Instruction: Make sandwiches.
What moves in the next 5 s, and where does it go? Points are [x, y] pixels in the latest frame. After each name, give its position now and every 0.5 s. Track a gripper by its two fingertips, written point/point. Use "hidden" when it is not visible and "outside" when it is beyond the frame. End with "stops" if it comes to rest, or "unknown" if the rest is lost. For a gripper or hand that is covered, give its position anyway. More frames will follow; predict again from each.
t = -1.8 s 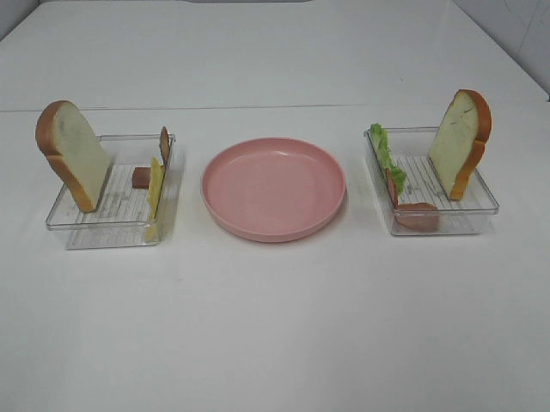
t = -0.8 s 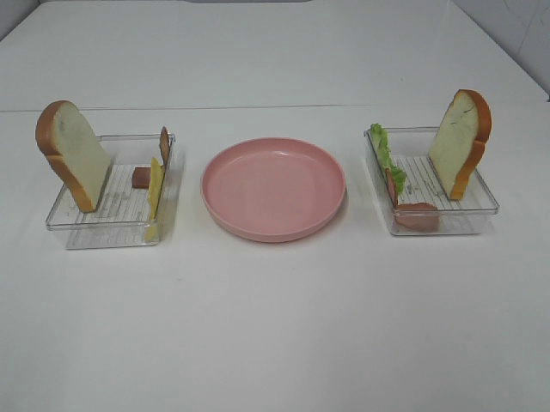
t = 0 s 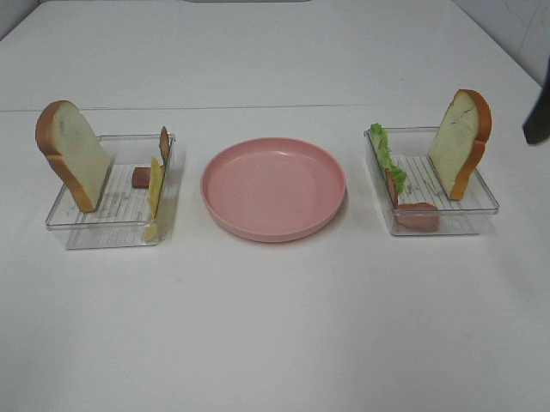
white bread slice: [461, 144] [461, 144] [461, 144] [460, 144] [457, 145] [469, 110] [420, 66] [325, 108] [257, 161] [263, 171] [267, 170]
right black gripper: [528, 143]/[548, 150] [475, 89]/[535, 98] [442, 88]/[515, 102] [444, 121]/[493, 127] [453, 133]/[481, 129] [468, 100]/[491, 94] [423, 50]/[449, 51] [328, 92]/[352, 97] [260, 148]/[282, 153] [262, 156]/[292, 165] [260, 135]/[308, 160]

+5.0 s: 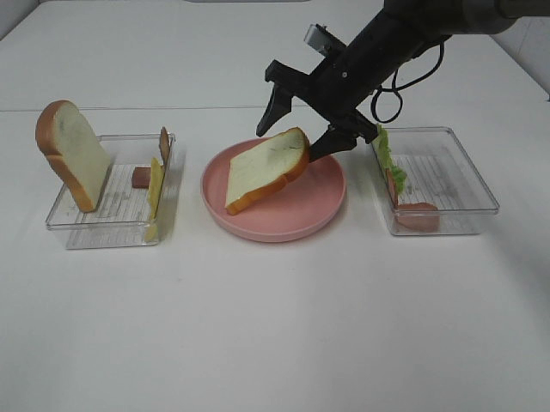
white bread slice: [267, 170] [278, 185] stops
green lettuce leaf: [387, 160] [387, 160] [387, 160] [387, 160] [387, 160] [387, 160] [378, 159] [315, 152] [251, 145] [229, 158] [260, 167]
right black gripper: [260, 135]/[308, 160] [284, 109]/[339, 129] [322, 108]/[380, 118] [346, 120]/[404, 122] [344, 142]/[394, 145] [355, 146]/[388, 147] [367, 145]/[373, 144] [307, 134]/[312, 133] [247, 123]/[252, 123] [225, 135]/[230, 135] [270, 146]/[275, 145]

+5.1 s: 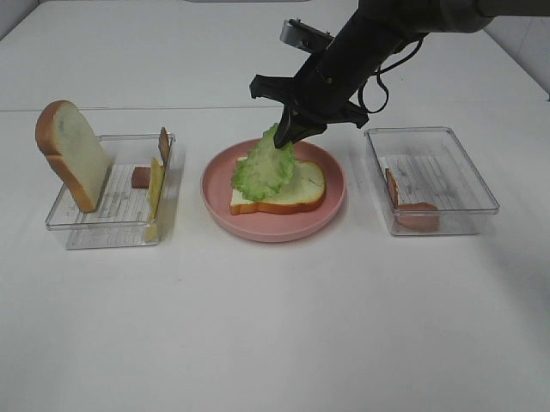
green lettuce leaf: [265, 167] [273, 175] [275, 179] stops
bacon strip: [407, 206] [407, 206] [407, 206] [407, 206] [407, 206] [407, 206] [407, 206] [403, 199] [391, 180] [380, 160] [329, 144]
right black gripper: [277, 147]/[282, 145] [263, 148]/[304, 154] [263, 112]/[329, 123] [314, 108]/[394, 108] [343, 123]/[427, 117] [349, 162]/[430, 157] [355, 189]/[426, 185] [358, 186]/[409, 184] [358, 161]/[390, 160] [358, 135]/[371, 136] [319, 114]/[324, 116]

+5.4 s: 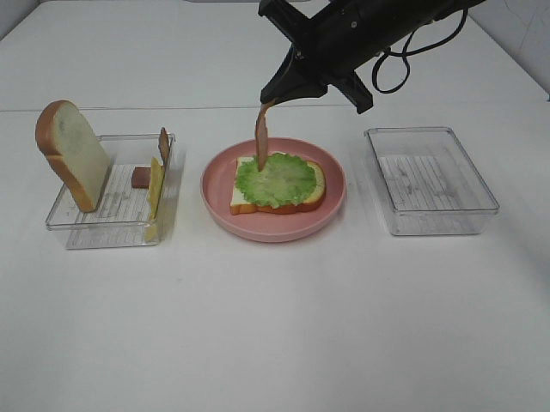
bacon strip: [261, 134] [225, 134] [244, 164] [257, 167] [270, 171] [283, 174] stops
right black gripper: [262, 100]/[266, 104] [226, 105]/[230, 108] [253, 140]/[259, 142] [266, 137]/[293, 140] [278, 134]/[327, 138] [292, 129]/[362, 132] [378, 105]/[457, 107] [435, 94]/[516, 97] [501, 144]/[544, 148] outside outside

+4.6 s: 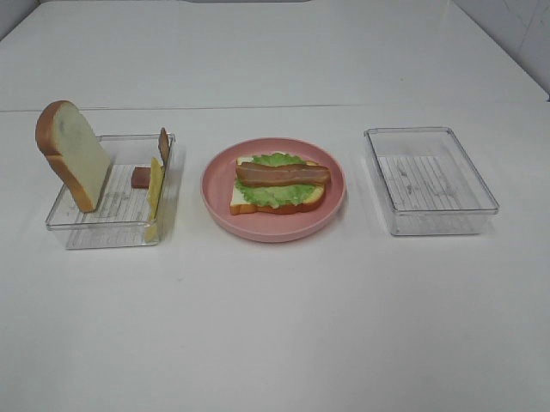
left black gripper: outside outside outside outside outside outside outside outside outside [14, 71]/[37, 67] [79, 94]/[162, 92]

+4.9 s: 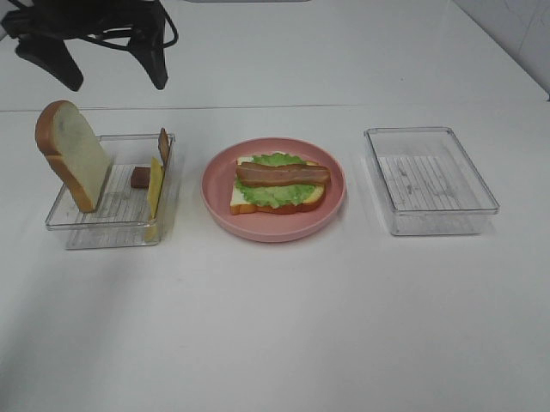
bacon strip: [154, 164] [154, 164] [154, 164] [154, 164] [154, 164] [154, 164] [154, 164] [153, 165] [151, 147] [176, 98] [247, 87]
left black gripper: [77, 90]/[161, 88] [94, 117]/[171, 119] [108, 142]/[179, 147] [109, 151]/[174, 157] [113, 152]/[174, 156] [129, 151]/[178, 153] [145, 151]/[182, 149] [154, 152]/[169, 151] [152, 132]/[157, 131] [170, 79]/[175, 77] [241, 67]/[247, 64]

